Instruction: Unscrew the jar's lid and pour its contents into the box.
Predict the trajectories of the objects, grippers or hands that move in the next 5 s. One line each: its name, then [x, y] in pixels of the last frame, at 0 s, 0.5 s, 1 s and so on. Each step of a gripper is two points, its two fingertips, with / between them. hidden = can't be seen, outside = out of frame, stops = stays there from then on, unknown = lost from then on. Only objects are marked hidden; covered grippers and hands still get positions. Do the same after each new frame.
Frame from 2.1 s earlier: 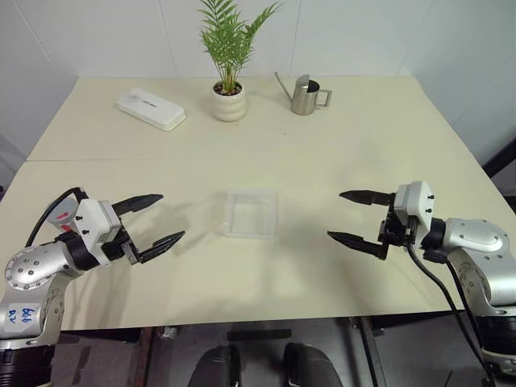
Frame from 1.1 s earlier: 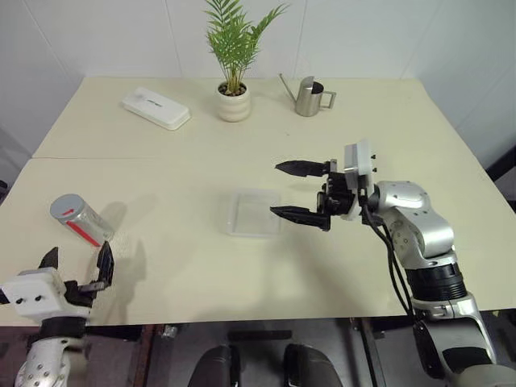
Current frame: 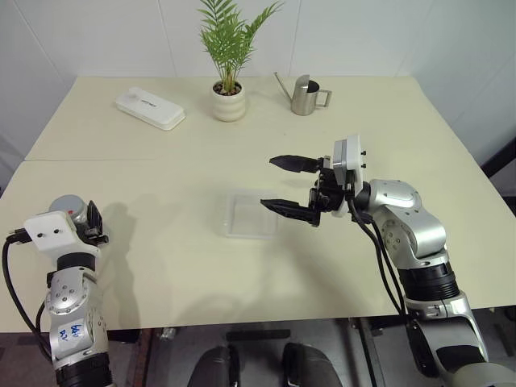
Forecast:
silver jar with red stripe: [83, 222] [128, 211] [194, 199] [210, 202] [214, 201] [231, 202] [233, 202] [225, 197] [232, 194] stops
gray lid with red arrow: [68, 209] [118, 195] [189, 179] [206, 182] [210, 180] [229, 180] [230, 180] [222, 174] [230, 173] [231, 170] [228, 168]
left gripper: [53, 213]/[91, 200] [112, 194]/[147, 195] [196, 176]/[216, 194] [212, 181]/[229, 203] [218, 179]/[236, 201] [255, 181]/[260, 208] [257, 181]/[262, 208] [246, 175]/[252, 199] [254, 173]/[258, 198] stops
right gripper: [268, 160]/[260, 201] [253, 149]/[242, 187] [220, 143]/[207, 180] [206, 157]/[194, 194] [205, 162]/[194, 189] [214, 164]/[219, 198] [216, 162]/[223, 198] [218, 140]/[216, 189] [202, 145]/[202, 193] [230, 146]/[227, 189] [273, 135]/[269, 173]

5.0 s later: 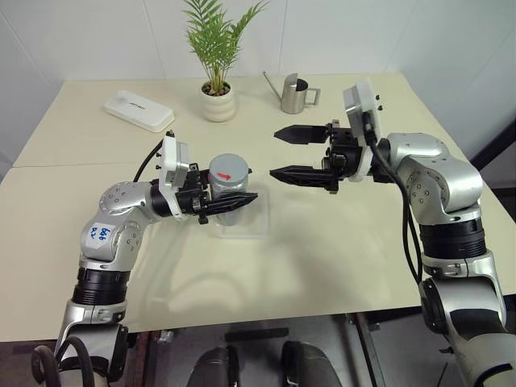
right gripper: [273, 135]/[269, 173] [223, 138]/[218, 183] [215, 137]/[211, 180] [250, 128]/[244, 164] [259, 125]/[253, 160] [231, 130]/[228, 170] [224, 134]/[220, 175] [231, 137]/[227, 177] [238, 139]/[233, 176] [228, 141]/[222, 180] [219, 141]/[212, 181]

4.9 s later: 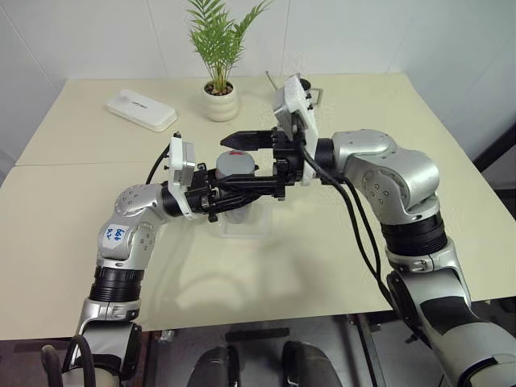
silver jar with red stripe: [237, 189] [238, 189] [236, 188] [235, 189] [235, 189] [235, 189] [234, 189] [225, 183] [217, 174] [196, 164] [204, 160]
gray lid with red arrow: [235, 164] [236, 164] [235, 164] [233, 166] [234, 165] [234, 164] [258, 82] [343, 193] [347, 215] [344, 215] [350, 216]
left gripper: [260, 167]/[265, 190] [260, 166]/[267, 189] [259, 165]/[265, 189] [257, 168]/[263, 191] [258, 168]/[264, 191] [257, 168]/[264, 190] [256, 167]/[263, 190] [246, 160]/[254, 182] [236, 152]/[245, 172] [213, 146]/[223, 166] [226, 145]/[232, 162]
right gripper: [219, 143]/[213, 182] [219, 136]/[210, 177] [244, 128]/[238, 164] [248, 122]/[244, 156] [226, 138]/[220, 175] [218, 148]/[213, 174] [241, 61]/[239, 77] [340, 180]/[327, 194] [345, 192]/[327, 211] [308, 182]/[300, 217] [310, 187]/[299, 219]

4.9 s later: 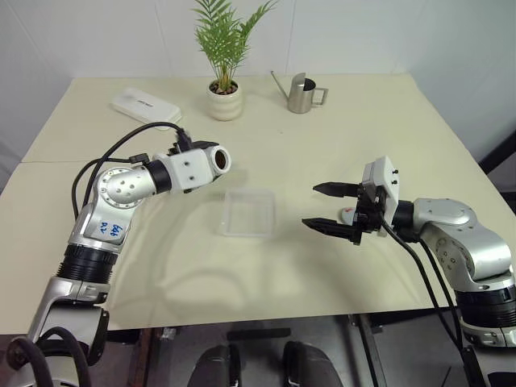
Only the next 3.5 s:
silver jar with red stripe: [196, 163] [235, 147] [235, 152] [172, 134] [117, 169] [101, 184] [93, 191] [94, 191]
left gripper: [219, 144]/[223, 167] [251, 147]/[265, 144] [252, 153]/[265, 152] [175, 110]/[189, 134] [100, 153]/[130, 155] [84, 173]/[118, 170] [73, 205]/[111, 212] [139, 194]/[163, 227]
right gripper: [312, 188]/[302, 221] [303, 183]/[291, 214] [298, 182]/[286, 211] [300, 186]/[290, 218] [302, 187]/[293, 218] [302, 186]/[292, 218] [300, 189]/[292, 221] [313, 188]/[307, 224]

